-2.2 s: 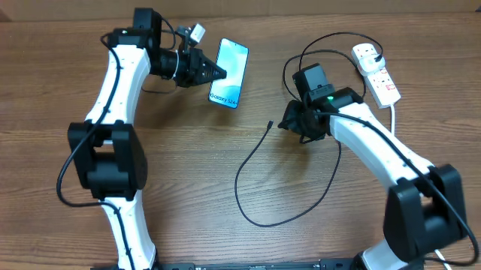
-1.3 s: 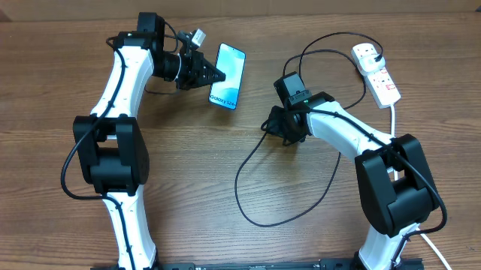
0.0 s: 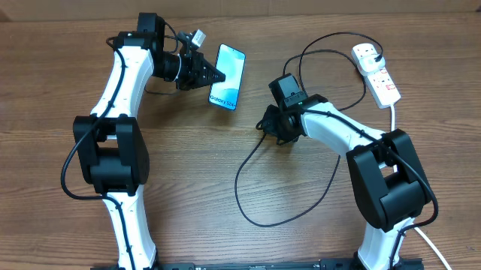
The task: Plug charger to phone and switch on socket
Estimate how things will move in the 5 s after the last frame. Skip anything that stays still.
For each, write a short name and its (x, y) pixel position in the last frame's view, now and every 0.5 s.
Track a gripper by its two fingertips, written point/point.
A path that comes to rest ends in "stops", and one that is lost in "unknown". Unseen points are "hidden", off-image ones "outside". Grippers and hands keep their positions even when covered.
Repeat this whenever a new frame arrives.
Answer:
blue-screen Galaxy phone: (227, 77) (227, 78) (227, 78) (232, 73) (236, 66) (227, 61) (211, 56) stops
black charger cable plug: (269, 126) (268, 126) (267, 127) (257, 129) (241, 130) (249, 134) (274, 142) (279, 146) stops
robot's left gripper: (223, 78)/(223, 78) (223, 78)/(223, 78) (223, 78)/(223, 78) (228, 74)/(228, 74) (231, 65)/(231, 65) (227, 61)/(227, 61) (207, 58)/(207, 58) stops
robot's right gripper: (267, 128)/(273, 131) (267, 129)/(270, 130) (268, 130)/(268, 130) (261, 132)/(261, 132) (240, 138)/(240, 138) (249, 129)/(249, 129) (277, 143)/(277, 143) (280, 148)/(281, 148) (276, 146)/(284, 149) (278, 147)/(281, 148) (277, 147)/(277, 147)

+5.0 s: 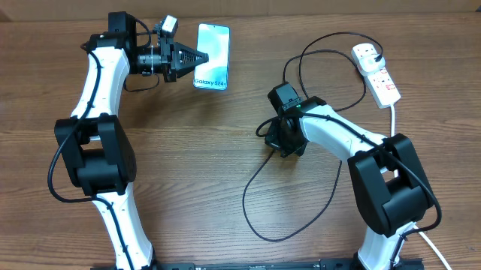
blue-screen Galaxy phone: (212, 57) (212, 58) (232, 71) (229, 70) (227, 69) (227, 69) (227, 68) (225, 68) stops
black charger cable plug: (277, 145) (241, 138) (229, 127) (227, 116) (226, 109) (223, 109) (220, 108) (220, 107) (221, 107) (219, 108) (216, 110)
robot's left gripper: (207, 58)/(207, 58) (207, 59)/(207, 59) (226, 71)/(226, 71) (225, 70)/(225, 70) (223, 70)/(223, 70) (223, 70)/(223, 70) (223, 70)/(223, 69) (218, 68)/(218, 68) stops
robot's right gripper: (277, 147)/(277, 147) (242, 141)/(242, 141) (230, 134)/(230, 134) (227, 121)/(227, 121) (227, 115)/(227, 115) (223, 115)/(223, 115) (220, 112)/(220, 112) (219, 116)/(219, 116) (222, 113)/(222, 113) (221, 112)/(221, 112) (215, 117)/(215, 117)

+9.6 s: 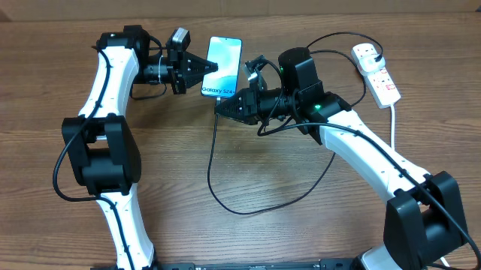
robot's left gripper: (217, 68)/(217, 68) (217, 68)/(217, 68) (218, 68)/(218, 68) (218, 68)/(218, 68) (218, 69)/(218, 68) (218, 69)/(218, 69) (218, 70)/(218, 70) (218, 72)/(218, 72) (218, 75)/(218, 75) stops

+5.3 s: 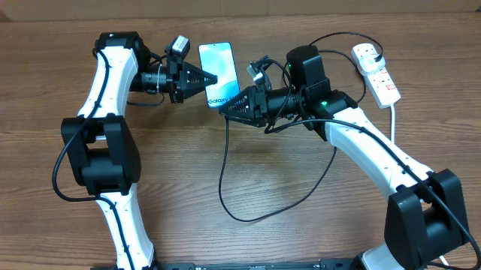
blue-screen Galaxy phone: (219, 75) (219, 77) (214, 86) (225, 99) (231, 110) (230, 113) (229, 116) (228, 117) stops
black charger cable plug: (225, 113) (227, 115) (217, 125) (219, 139) (225, 147) (225, 148) (226, 149) (225, 149) stops
robot's left gripper: (217, 80)/(217, 80) (217, 82)/(217, 82) (211, 92)/(211, 92) (222, 105)/(222, 105) (227, 115)/(227, 115) (228, 117)/(228, 117) (227, 119)/(228, 119) (223, 122)/(228, 119) (215, 122)/(230, 113) (198, 114)/(222, 107) (156, 67)/(193, 63)
robot's right gripper: (222, 110)/(226, 114) (222, 111)/(231, 118) (244, 114)/(258, 121) (265, 113)/(281, 121) (265, 113)/(281, 121) (265, 114)/(281, 121) (265, 114)/(281, 121) (265, 114)/(282, 121) (266, 114)/(282, 121) (269, 116)/(288, 124) (295, 105)/(328, 113)

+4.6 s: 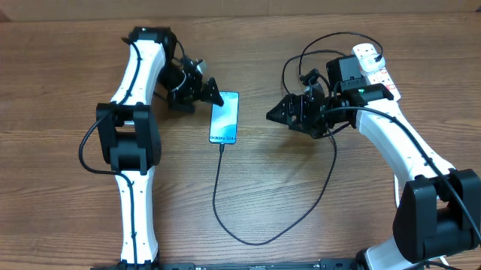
robot's left gripper: (195, 110)/(220, 103) (142, 55)/(183, 51) (146, 77)/(196, 78) (161, 94)/(211, 97) stops
robot's right gripper: (270, 118)/(290, 126) (305, 98)/(341, 107) (371, 74)/(407, 90) (412, 28)/(453, 43) (406, 44)/(446, 51) (401, 65)/(438, 72) (394, 68)/(429, 77) (389, 66)/(422, 77) stops

